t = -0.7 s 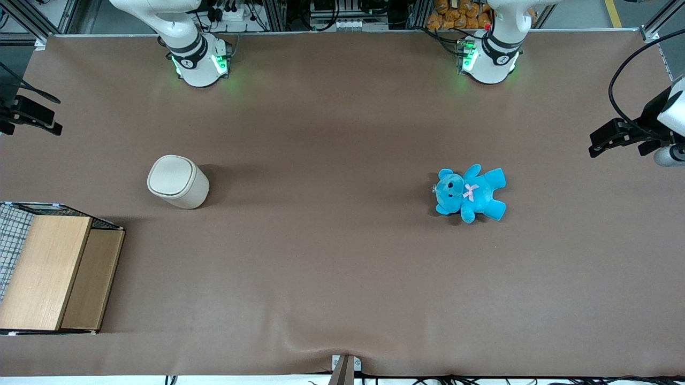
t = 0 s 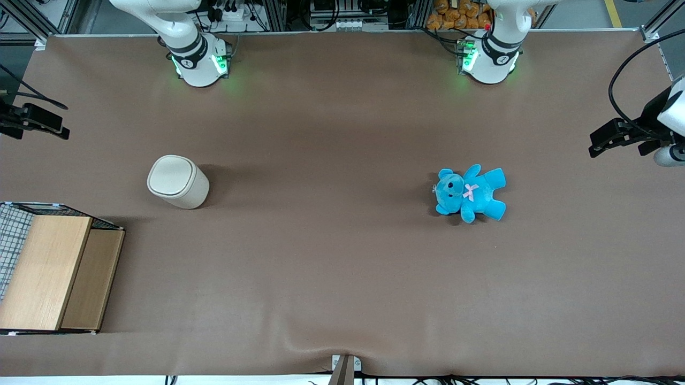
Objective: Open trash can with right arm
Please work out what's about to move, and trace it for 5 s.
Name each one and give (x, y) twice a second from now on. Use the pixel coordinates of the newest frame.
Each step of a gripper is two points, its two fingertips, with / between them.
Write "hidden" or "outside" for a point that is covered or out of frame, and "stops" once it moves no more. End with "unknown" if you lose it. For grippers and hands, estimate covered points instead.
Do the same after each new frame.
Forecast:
gripper: (25, 136)/(68, 136) (56, 141)/(91, 142) (109, 152)/(114, 152) (146, 157)/(146, 157) (156, 155)/(157, 155) (154, 164)/(154, 164) (154, 168)/(154, 168) (156, 173)/(156, 173) (156, 174)/(156, 174) (150, 168)/(150, 168) (143, 163)/(144, 163)

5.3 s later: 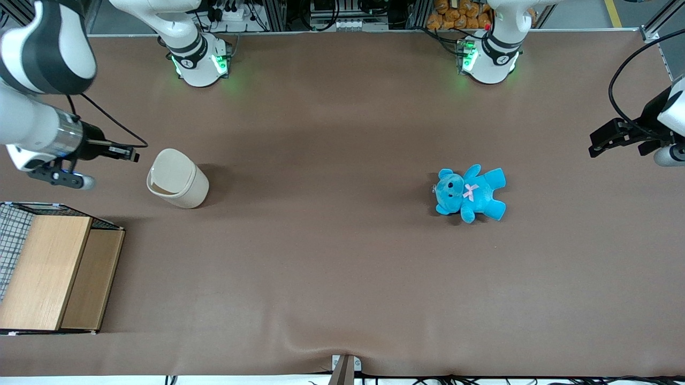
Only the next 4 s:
gripper: (131, 157)/(137, 158) (89, 152)/(119, 158) (50, 142)/(87, 147) (26, 128)/(65, 133) stops

